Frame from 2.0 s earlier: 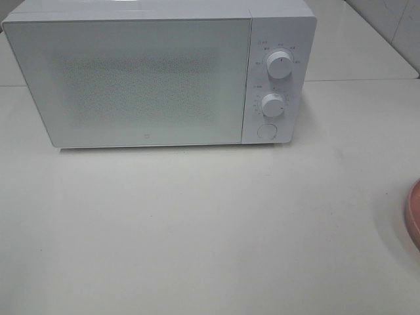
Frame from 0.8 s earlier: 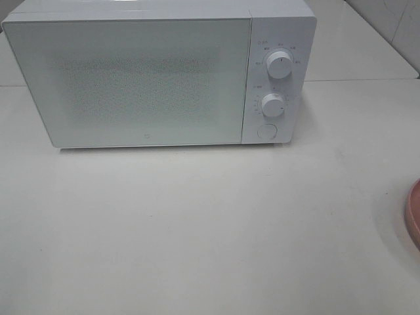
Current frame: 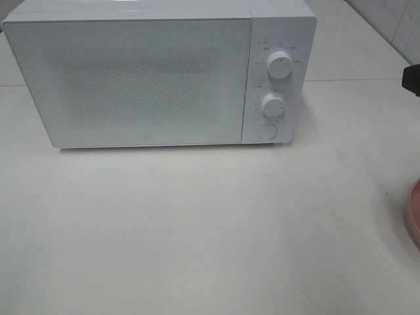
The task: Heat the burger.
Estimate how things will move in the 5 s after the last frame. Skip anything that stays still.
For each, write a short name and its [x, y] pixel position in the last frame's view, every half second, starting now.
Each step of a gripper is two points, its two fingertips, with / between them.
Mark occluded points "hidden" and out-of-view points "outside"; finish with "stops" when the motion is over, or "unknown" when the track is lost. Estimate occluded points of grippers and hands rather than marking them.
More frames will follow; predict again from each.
black robot gripper: outside [381, 61]/[385, 59] [345, 63]/[349, 60] [304, 86]/[309, 84] [281, 118]/[285, 116] [278, 133]/[283, 131] [295, 134]/[297, 136] [286, 150]/[287, 154] [268, 144]/[269, 149] [265, 134]/[265, 138] [266, 128]/[266, 133]

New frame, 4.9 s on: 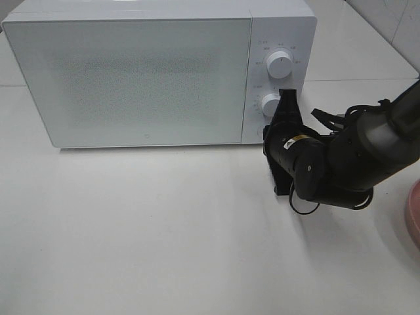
white microwave door: [136, 83] [136, 83] [136, 83] [132, 88] [112, 114] [94, 137] [83, 145] [79, 148] stops
black robot gripper: [266, 129]/[266, 133] [266, 128]/[266, 132] [265, 127]/[266, 132] [265, 127]/[265, 131] [263, 127]/[264, 131] [262, 127]/[263, 131] [264, 126]/[264, 131] [261, 122]/[262, 127] [262, 128]/[263, 132] [275, 138]/[277, 142] [305, 155]/[309, 159]

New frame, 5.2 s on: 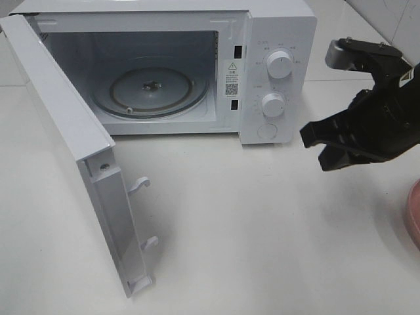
black robot gripper: [321, 164]/[325, 168] [407, 198]/[419, 194] [405, 207]/[419, 194] [415, 224]/[419, 209] [408, 235]/[419, 219] [394, 250]/[419, 231] [390, 255]/[419, 236] [398, 252]/[419, 238] [415, 248]/[419, 243] [417, 240]/[419, 235] [419, 227]/[419, 223]

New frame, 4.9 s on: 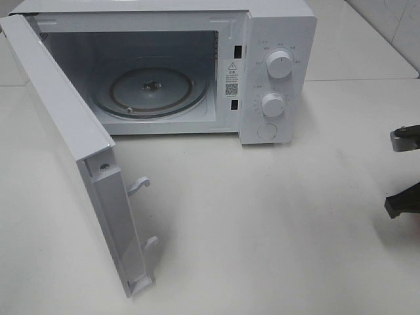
pink plate: hidden hidden hidden hidden [404, 173] [385, 176] [369, 176] [333, 176] [283, 164] [264, 159] [228, 158]
burger: hidden hidden hidden hidden hidden [396, 154] [386, 149] [342, 147] [285, 131] [256, 123] [215, 124]
black robot gripper: [419, 229]/[419, 224] [419, 223]/[419, 218] [419, 219]/[419, 214] [415, 216]/[415, 209] [401, 214]/[402, 207] [385, 215]/[387, 207] [372, 214]/[373, 205] [341, 211]/[343, 201] [307, 197]/[308, 188] [293, 188]/[294, 179] [272, 179]/[275, 169]

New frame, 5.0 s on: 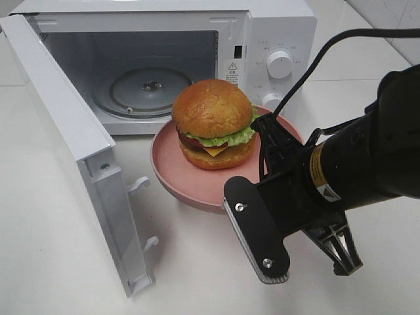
pink plate: [228, 158] [219, 169] [209, 161] [197, 143] [180, 127] [165, 117] [159, 113] [155, 106] [156, 99] [159, 90] [162, 88]
burger: [215, 124] [207, 138] [199, 129] [189, 111] [173, 96] [161, 87] [154, 84] [149, 80] [152, 74] [157, 64] [158, 63]
black robot gripper: [272, 179]/[275, 169] [274, 184]/[278, 175] [268, 174]/[271, 165] [252, 154]/[255, 146] [229, 136]/[232, 128] [207, 124]/[210, 117] [194, 121]/[196, 114] [182, 115]/[184, 108] [176, 108]/[178, 102] [173, 100]/[174, 93] [172, 98]/[173, 92]

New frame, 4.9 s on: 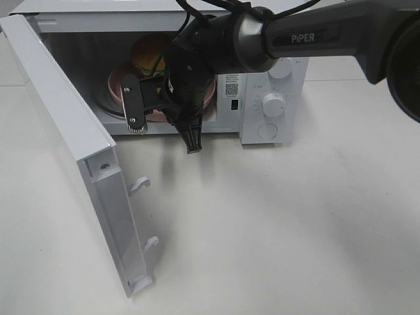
black robot gripper: [172, 98]/[173, 92] [172, 97]/[173, 91] [172, 99]/[172, 88] [169, 103]/[170, 80] [171, 114]/[172, 73] [180, 125]/[182, 69] [194, 133]/[196, 68] [213, 134]/[218, 65] [253, 110]/[276, 52] [350, 153]/[364, 100] [413, 186]/[419, 135]

